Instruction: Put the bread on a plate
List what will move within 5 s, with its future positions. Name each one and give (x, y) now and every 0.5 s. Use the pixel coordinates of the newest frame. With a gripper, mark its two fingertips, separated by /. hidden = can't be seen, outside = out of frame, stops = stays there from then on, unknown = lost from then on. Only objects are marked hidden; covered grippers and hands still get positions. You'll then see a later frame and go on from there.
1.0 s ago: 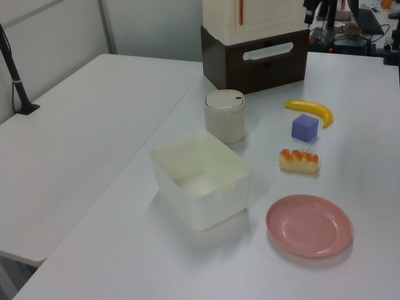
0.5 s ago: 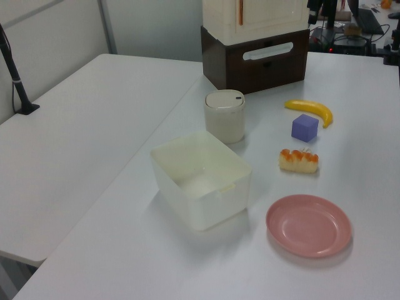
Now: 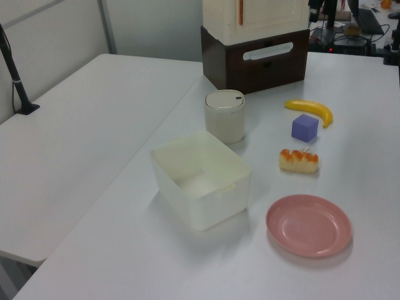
gripper: (327, 14)/(314, 22) (327, 14)/(315, 22) (327, 15)/(314, 22) (328, 15)/(314, 22) (334, 18)/(323, 27) (330, 23)/(322, 35) (310, 71)/(303, 87) (305, 96)/(302, 116) (306, 120)/(309, 143) (288, 140)/(290, 162) (294, 149)/(297, 167)

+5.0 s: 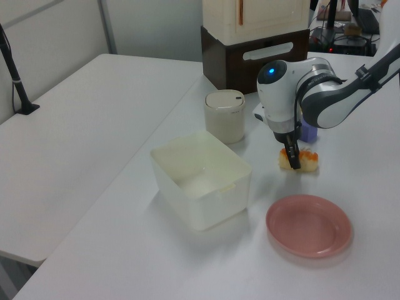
bread roll with orange top: (298, 160) (298, 159) (306, 154) (313, 187) (312, 199) (302, 212) stops
gripper: (294, 149)/(297, 167) (295, 157)/(295, 160) (302, 151)/(303, 154) (310, 184)/(310, 187) (308, 197)/(308, 201) (302, 179)/(307, 210) (296, 170)/(297, 200) (286, 91)/(275, 112) (322, 20)/(305, 27) (330, 6)/(311, 9) (311, 25)/(293, 29)

